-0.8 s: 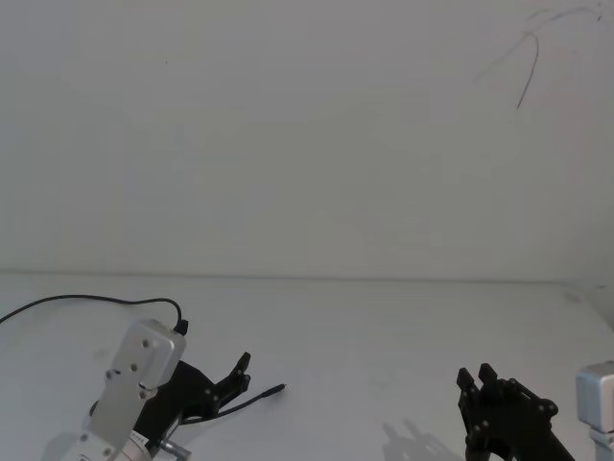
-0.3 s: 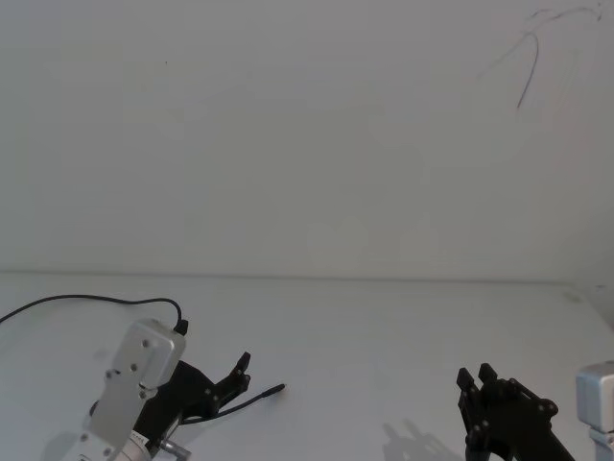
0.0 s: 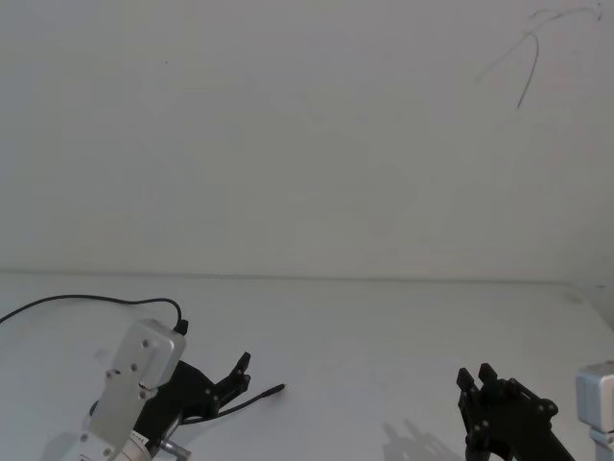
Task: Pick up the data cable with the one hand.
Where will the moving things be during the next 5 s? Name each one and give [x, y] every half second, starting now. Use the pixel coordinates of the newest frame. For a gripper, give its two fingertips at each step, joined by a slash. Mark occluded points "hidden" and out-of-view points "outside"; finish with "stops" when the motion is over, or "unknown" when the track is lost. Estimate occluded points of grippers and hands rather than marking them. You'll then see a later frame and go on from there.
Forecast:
black data cable: [145, 359] [145, 359] [145, 359] [145, 359] [144, 359] [143, 357] [140, 353] [139, 355] [144, 366] [148, 391] [159, 407]
left gripper: [185, 321]/[248, 353] [178, 327]/[240, 361] [157, 361]/[212, 404] [171, 373]/[216, 419] [184, 384]/[220, 433] [196, 396]/[222, 442] [200, 407]/[214, 430] [199, 416]/[205, 424] [200, 425]/[206, 434] outside outside

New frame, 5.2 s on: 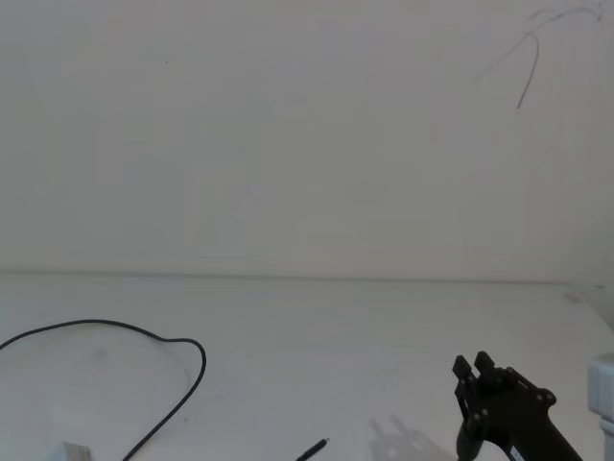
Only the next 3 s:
black screwdriver: [471, 433] [445, 406] [420, 390] [399, 383] [380, 381] [371, 382] [377, 384]
right gripper: [459, 357]/[481, 352] [441, 328]/[461, 324] [422, 311]/[441, 308] [403, 305]/[421, 303] [386, 303]/[403, 301] [377, 306]/[394, 304] [383, 309]/[400, 307]

